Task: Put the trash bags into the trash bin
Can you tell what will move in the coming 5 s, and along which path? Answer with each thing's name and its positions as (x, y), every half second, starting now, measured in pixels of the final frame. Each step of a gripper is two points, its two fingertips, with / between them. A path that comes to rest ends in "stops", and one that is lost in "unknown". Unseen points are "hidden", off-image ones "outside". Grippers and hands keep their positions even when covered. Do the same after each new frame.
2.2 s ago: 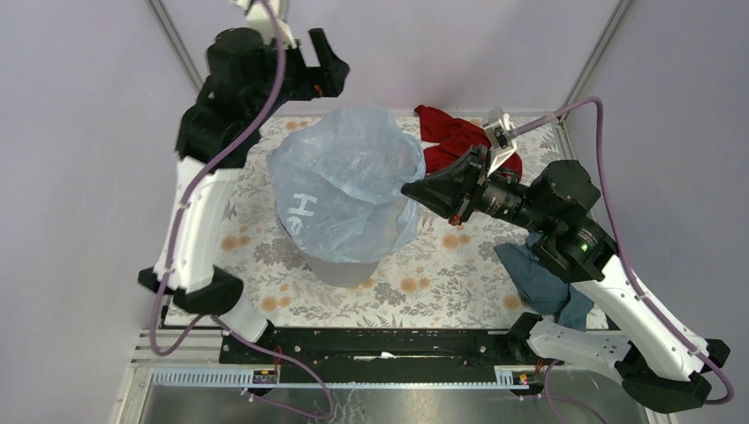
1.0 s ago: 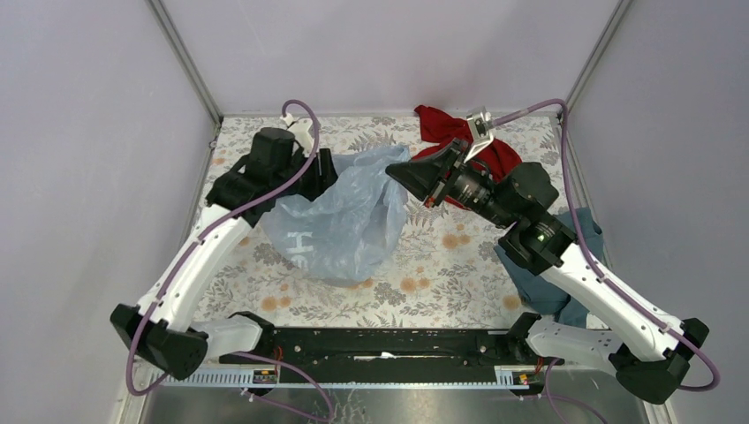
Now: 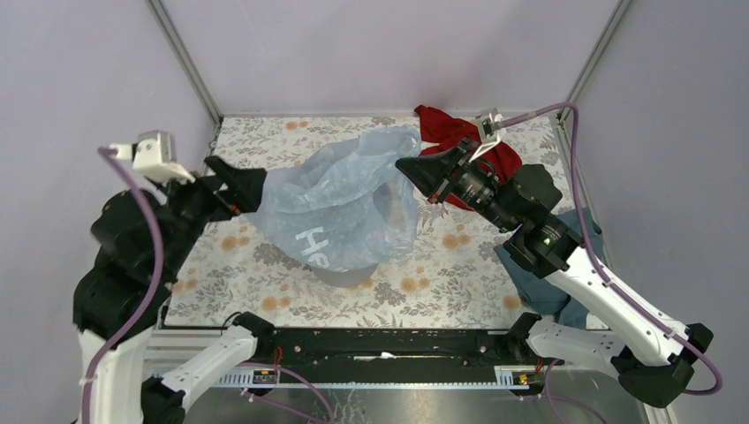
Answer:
light blue plastic trash bag: (342, 204) (351, 207) (355, 210) (348, 209) (348, 203) (345, 204) (340, 209) (333, 216) (329, 215) (326, 212) (322, 208)
robot's left gripper: (225, 174)/(265, 168) (281, 190)/(302, 189) (321, 207)/(336, 204) (281, 191)/(313, 191) (334, 232)/(339, 255) (330, 210)/(347, 207) (314, 213)/(340, 212) (288, 198)/(318, 210) (318, 193)/(333, 197) (317, 195)/(319, 196) (301, 189)/(301, 189)
robot's right gripper: (397, 160)/(397, 160) (395, 161)/(395, 161) (367, 159)/(367, 159) (341, 161)/(341, 161) (341, 149)/(341, 149) (337, 149)/(337, 149) (327, 182)/(327, 182) (325, 182)/(325, 182) (324, 187)/(325, 186) (333, 193)/(342, 187) (310, 220)/(331, 202)

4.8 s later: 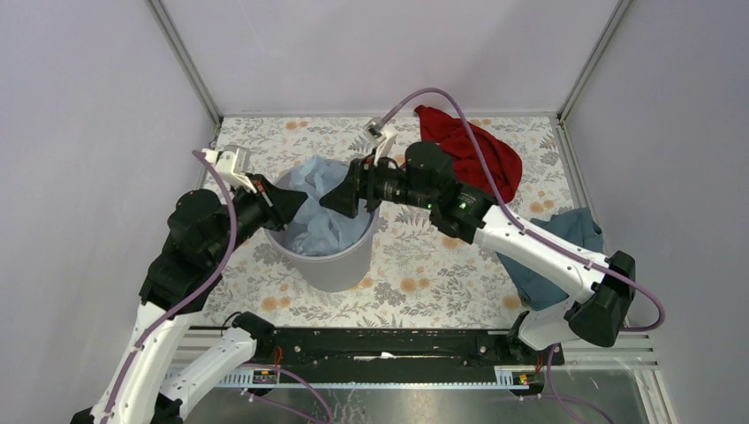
robot's left gripper: (306, 192)/(307, 192) (281, 194)/(281, 194) (241, 209)/(274, 195) (277, 176)/(311, 170) (285, 180)/(317, 180) (279, 180)/(287, 178) (253, 219)/(253, 218) (249, 227)/(249, 227) (243, 237)/(243, 237) (238, 245)/(238, 245) (228, 254)/(228, 254)
robot's right gripper: (320, 201)/(336, 190) (344, 203)/(348, 200) (334, 201)/(334, 201) (329, 204)/(329, 204) (329, 204)/(329, 204) (334, 201)/(334, 201) (367, 212)/(377, 207) (362, 238)/(393, 230) (377, 243)/(377, 243) (382, 249)/(382, 249) (383, 257)/(385, 256)

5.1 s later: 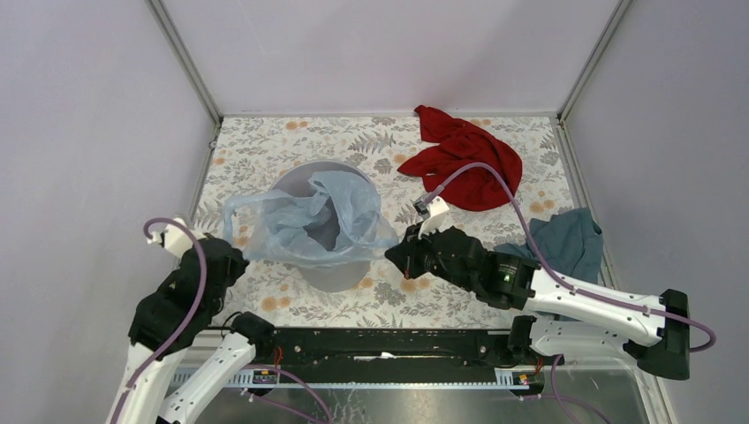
light blue plastic trash bag: (317, 221) (322, 218) (321, 220) (322, 222) (326, 219) (332, 212) (339, 208) (351, 208) (358, 206) (366, 206) (369, 207)
grey trash bin: (324, 224) (325, 224) (325, 224) (326, 224) (326, 224) (327, 224) (335, 222) (350, 221) (358, 218) (365, 218) (366, 219)
robot's left gripper: (237, 250)/(237, 250) (246, 250)/(267, 236) (218, 248)/(249, 226) (241, 206)/(280, 195) (246, 199)/(256, 196) (245, 209)/(249, 207) (263, 208)/(266, 206) (291, 208)/(293, 207) (312, 209)/(312, 209) (311, 229)/(311, 229) (317, 241)/(317, 241)
robot's right gripper: (386, 252)/(386, 252) (383, 254)/(408, 237) (352, 231)/(381, 200) (324, 212)/(344, 196) (352, 193)/(352, 193) (378, 164)/(378, 164) (368, 161)/(368, 161) (386, 187)/(386, 187) (395, 183)/(398, 183) (400, 186)/(401, 185) (402, 192)/(408, 192)

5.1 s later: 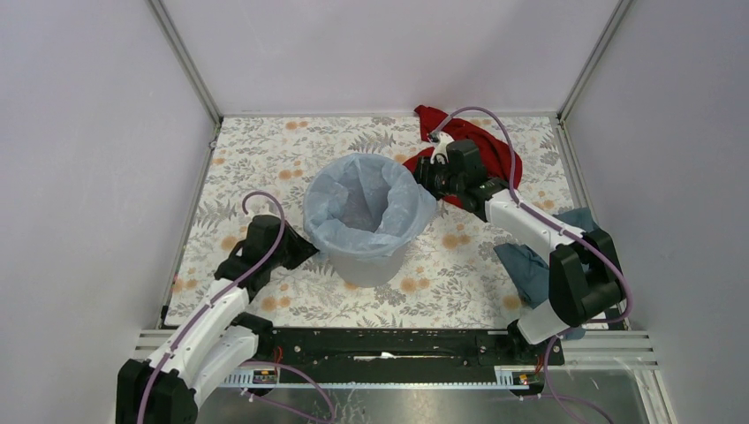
light blue plastic trash bag: (369, 207) (370, 208) (370, 208) (369, 209) (367, 211) (364, 214) (363, 218) (362, 219) (360, 220) stops
robot's left gripper: (317, 247)/(317, 247) (320, 245)/(320, 245) (320, 248)/(320, 248) (321, 248)/(321, 248) (322, 249)/(322, 249) (324, 260)/(324, 260) (324, 273)/(324, 273) (318, 270)/(318, 270) (317, 269)/(317, 269) stops
robot's right gripper: (401, 191)/(407, 191) (421, 193)/(451, 192) (452, 177)/(479, 184) (431, 192)/(443, 202) (427, 212)/(428, 213) (416, 240)/(416, 240) (414, 251)/(414, 251) (435, 200)/(461, 203) (337, 218)/(367, 197) (331, 248)/(359, 228) (350, 211)/(380, 193)

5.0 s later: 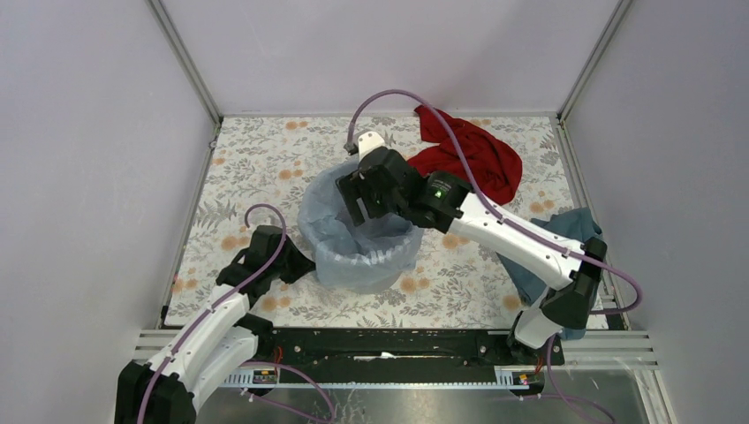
light blue plastic trash bag: (360, 226) (360, 226) (361, 217) (360, 215) (360, 214) (359, 213) (357, 213) (357, 214) (359, 213) (359, 212) (334, 214)
grey trash bin: (362, 224) (362, 224) (364, 219) (364, 219) (364, 217) (363, 216) (361, 216) (360, 216) (362, 216) (361, 216) (337, 218)
robot's left gripper: (314, 264)/(314, 264) (314, 265)/(314, 265) (310, 262)/(310, 262) (310, 264)/(310, 264) (310, 264)/(310, 264) (309, 262)/(309, 262) (309, 261)/(309, 261) (308, 261)/(308, 261) (293, 256)/(308, 244) (244, 222)/(270, 203) (237, 186)/(270, 184)
robot's right gripper: (350, 208)/(380, 191) (350, 233)/(370, 222) (339, 246)/(366, 232) (337, 237)/(365, 221) (340, 230)/(369, 213) (341, 245)/(368, 230) (345, 230)/(373, 216) (338, 204)/(367, 191) (402, 154)/(441, 145) (438, 217)/(466, 222) (383, 229)/(408, 232)

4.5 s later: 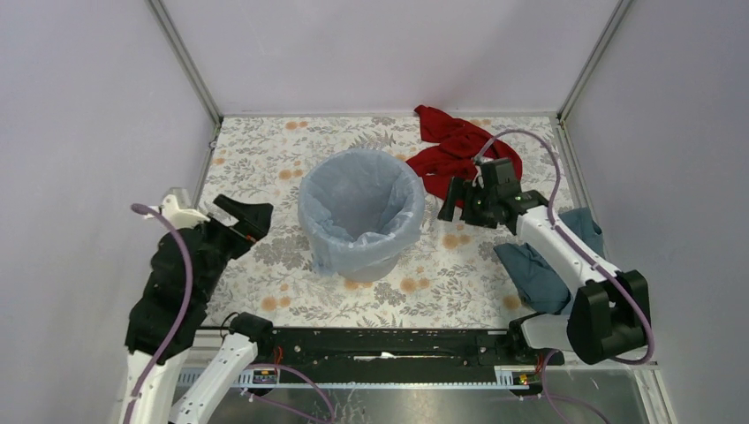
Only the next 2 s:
light blue plastic trash bag: (359, 212) (335, 214) (239, 222) (231, 223) (231, 224)
grey trash bin: (362, 216) (337, 218) (243, 227) (234, 228) (233, 228)
robot's left gripper: (245, 223)/(271, 204) (237, 186)/(270, 184) (230, 190)/(264, 192) (224, 192)/(259, 194) (207, 182)/(242, 174)
robot's right gripper: (438, 216)/(467, 221) (384, 229)/(409, 232) (293, 236)/(319, 234) (321, 244)/(350, 240) (422, 188)/(458, 177)

